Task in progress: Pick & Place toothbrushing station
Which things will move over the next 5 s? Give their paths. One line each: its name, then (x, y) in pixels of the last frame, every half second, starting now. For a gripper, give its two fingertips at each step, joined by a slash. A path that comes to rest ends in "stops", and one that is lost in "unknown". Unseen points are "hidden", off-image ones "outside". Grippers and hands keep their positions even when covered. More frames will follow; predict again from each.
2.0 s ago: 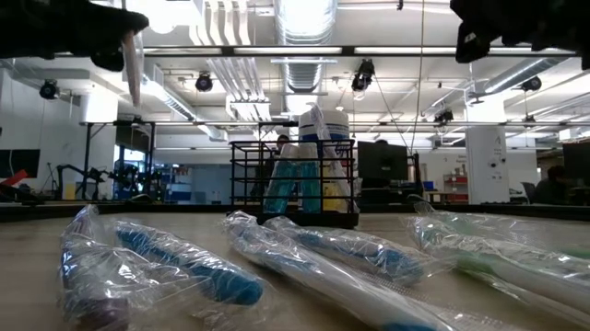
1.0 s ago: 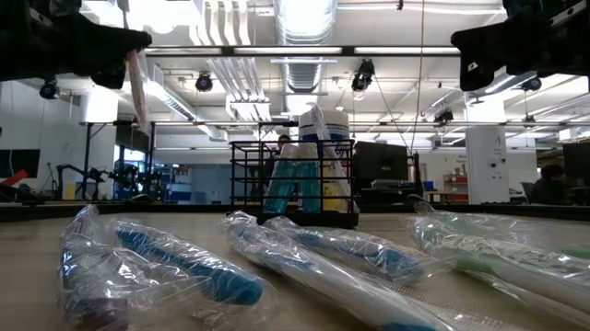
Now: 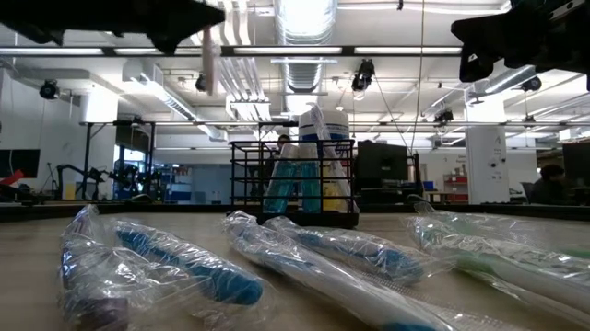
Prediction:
orange wrapped toothbrush: (207, 29) (254, 59) (256, 88) (257, 116) (258, 145) stops
robot's left gripper: (213, 18)/(213, 16) (259, 41)/(259, 40) (273, 87)/(274, 87) (274, 115)/(275, 115) (270, 134)/(271, 133) (252, 104)/(254, 95) (212, 53)/(209, 40) (158, 22)/(155, 18) (126, 35)/(126, 35) (136, 72)/(136, 72) (136, 69)/(136, 68)
robot's right gripper: (451, 26)/(451, 26) (450, 33)/(449, 33) (450, 34)/(450, 34) (450, 30)/(450, 30) (450, 29)/(450, 29) (451, 24)/(450, 24) (452, 17)/(451, 17) (452, 17)/(452, 17) (480, 4)/(480, 4) (459, 7)/(459, 7) (444, 33)/(444, 34)

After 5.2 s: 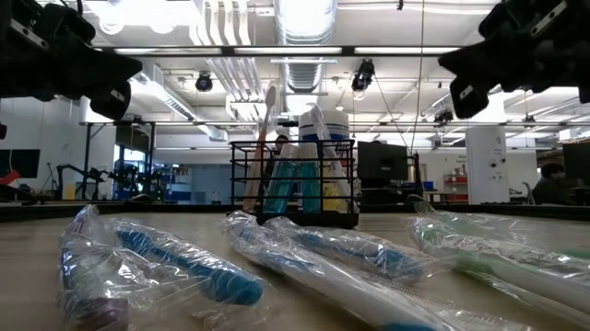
robot's left gripper: (136, 74)/(135, 73) (142, 76)/(141, 75) (141, 87)/(141, 87) (141, 87)/(141, 87) (141, 87)/(140, 87) (141, 87)/(140, 86) (141, 87)/(141, 87) (141, 87)/(141, 87) (142, 88)/(141, 88) (143, 73)/(142, 73) (141, 80)/(140, 79)
robot's right gripper: (439, 60)/(438, 60) (426, 33)/(426, 34) (413, 39)/(413, 39) (417, 58)/(416, 58) (423, 47)/(423, 48) (423, 48)/(423, 48) (423, 48)/(423, 48) (423, 48)/(423, 49) (442, 55)/(441, 55) (499, 77)/(499, 78) (578, 87)/(545, 126)

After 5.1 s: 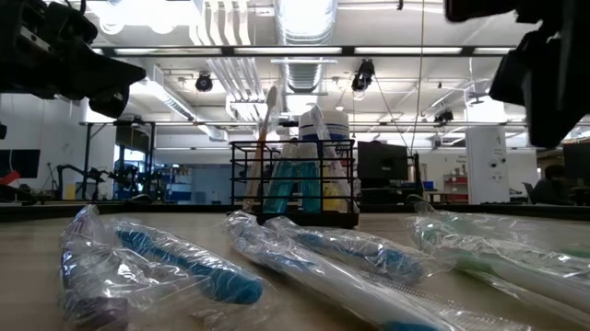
green wrapped toothbrush: (527, 235) (527, 235) (527, 235) (527, 235) (527, 235) (529, 237) (527, 239) (491, 118) (428, 15) (356, 46) (351, 2)
robot's left gripper: (140, 81)/(139, 80) (139, 81)/(138, 80) (138, 84)/(137, 83) (139, 71)/(138, 70) (132, 50)/(131, 49) (133, 52)/(131, 51) (132, 57)/(131, 56) (133, 60)/(132, 59) (137, 68)/(136, 67) (146, 84)/(145, 83) (146, 94)/(145, 93)
robot's right gripper: (577, 118)/(545, 150) (561, 198)/(526, 194) (583, 259)/(557, 237) (519, 149)/(526, 159) (519, 193)/(528, 201) (572, 296)/(568, 288) (576, 302)/(571, 298) (455, 130)/(455, 131) outside (309, 11)/(309, 14) outside

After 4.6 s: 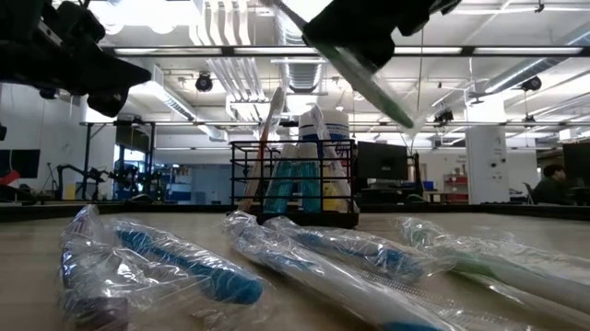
green wrapped toothbrush: (341, 57) (347, 8) (331, 38) (328, 68) (325, 95) (323, 121) (325, 136) (333, 136) (331, 144) stops
robot's left gripper: (146, 84)/(145, 83) (147, 95)/(146, 94) (146, 96)/(146, 95) (147, 96)/(146, 95) (146, 96)/(146, 96) (144, 102)/(144, 102) (144, 103)/(143, 102) (142, 105)/(141, 104) (142, 105)/(141, 104) (142, 105)/(141, 104) (144, 97)/(144, 97)
robot's right gripper: (307, 32)/(306, 34) outside (324, 31)/(324, 32) (322, 51)/(322, 52) (312, 73)/(313, 74) (316, 98)/(316, 99) (311, 118)/(312, 118) (325, 121)/(326, 121) (322, 133)/(323, 133) (315, 132)/(324, 138) (325, 59)/(337, 71)

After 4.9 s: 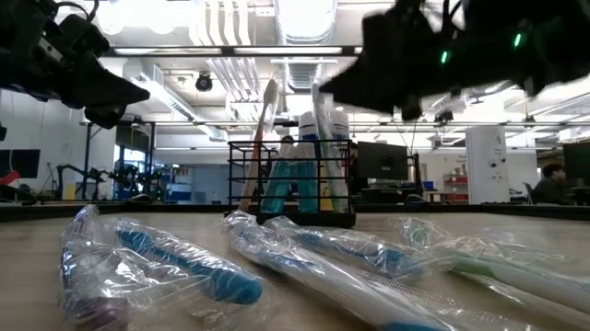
blue wrapped toothbrush: (181, 260) (181, 260) (181, 260) (181, 260) (181, 260) (181, 260) (181, 260) (181, 260) (182, 260) (187, 257) (186, 246)
purple wrapped toothbrush: (94, 271) (94, 271) (94, 271) (94, 271) (94, 271) (94, 271) (94, 271) (94, 271) (94, 272) (96, 272) (108, 262)
white and blue wrapped toothbrush: (332, 279) (332, 279) (332, 279) (332, 279) (332, 279) (332, 279) (332, 279) (332, 279) (332, 279) (335, 279) (352, 275)
robot's left gripper: (143, 103)/(142, 102) (139, 91)/(138, 90) (147, 73)/(147, 72) (144, 75)/(143, 74) (130, 39)/(118, 26) outside (85, 88)/(49, 76) (110, 174)/(50, 178) (163, 163)/(94, 170) (165, 219)/(113, 229) (148, 202)/(144, 202)
robot's right gripper: (320, 90)/(333, 100) outside outside outside outside outside outside/(524, 10) outside/(524, 8) outside/(523, 7) outside outside

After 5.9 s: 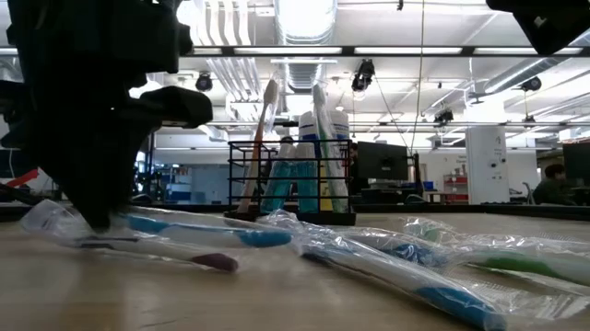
blue wrapped toothbrush: (184, 227) (198, 222) hidden hidden hidden hidden hidden hidden hidden hidden (289, 2)
robot's left gripper: (122, 201)/(114, 203) (140, 186)/(124, 188) (147, 154)/(144, 155) outside outside outside outside outside outside outside outside
robot's right gripper: outside/(492, 3) outside/(486, 8) outside/(488, 2) outside outside outside outside outside outside outside outside

